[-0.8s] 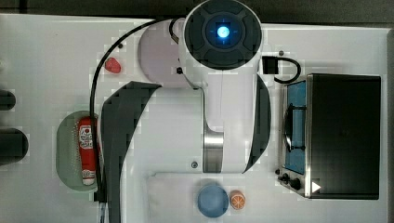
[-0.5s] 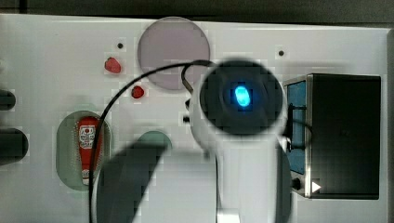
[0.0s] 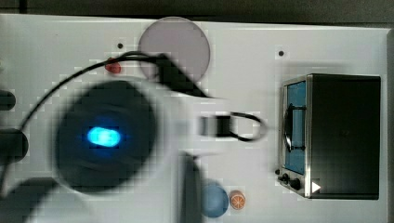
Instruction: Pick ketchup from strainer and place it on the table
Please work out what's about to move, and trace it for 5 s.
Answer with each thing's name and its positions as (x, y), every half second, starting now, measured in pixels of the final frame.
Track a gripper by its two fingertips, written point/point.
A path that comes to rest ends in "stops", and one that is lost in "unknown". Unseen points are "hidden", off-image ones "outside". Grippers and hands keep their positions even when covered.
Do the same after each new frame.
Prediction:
red ketchup bottle: hidden (89, 148) (89, 148) (89, 148) (89, 148) (89, 148) hidden hidden (80, 136) (128, 115) (177, 94)
gripper: (189, 138)/(156, 107) (111, 145)/(77, 129) (71, 154)/(35, 145) (80, 155)/(48, 153) (90, 154)/(61, 154) (100, 149)/(74, 147) (96, 142)/(77, 139) (97, 149)/(79, 146) (70, 139)/(50, 132) (87, 103)/(63, 95) (198, 83)/(175, 75)

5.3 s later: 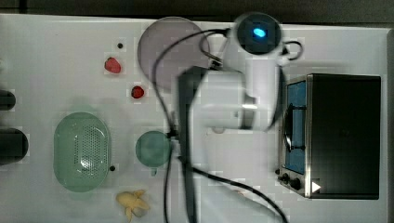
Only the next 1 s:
gripper: (244, 89)/(223, 80) (243, 109)/(225, 100) (216, 126)/(199, 121)

